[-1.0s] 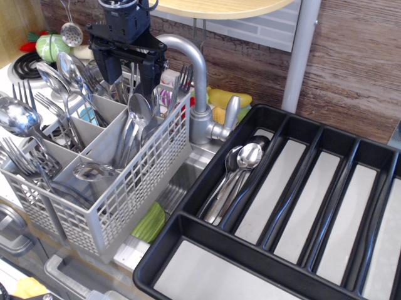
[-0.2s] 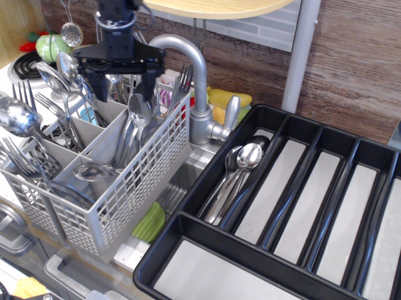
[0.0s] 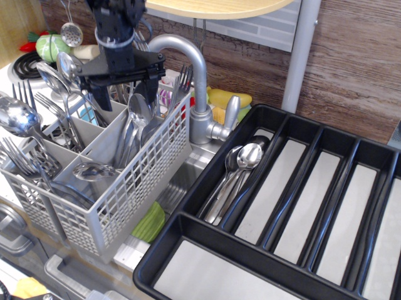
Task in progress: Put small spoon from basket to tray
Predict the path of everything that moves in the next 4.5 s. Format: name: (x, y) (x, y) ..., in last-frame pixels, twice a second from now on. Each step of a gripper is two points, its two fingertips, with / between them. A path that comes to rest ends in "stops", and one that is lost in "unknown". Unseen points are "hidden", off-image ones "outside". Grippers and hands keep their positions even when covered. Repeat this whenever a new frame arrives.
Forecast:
small metal spoon: (135, 141) (135, 141) (135, 141) (134, 142) (134, 140) (138, 126) (164, 83) (216, 66) (247, 106) (245, 124)
black robot gripper: (109, 111)/(152, 103) (112, 108)/(153, 95) (117, 112)/(154, 99) (120, 117)/(151, 106) (126, 117)/(148, 111) (142, 101)/(151, 99) (180, 42)/(189, 42) (239, 20)/(247, 20) (263, 67)/(272, 68) (257, 88)/(265, 89)

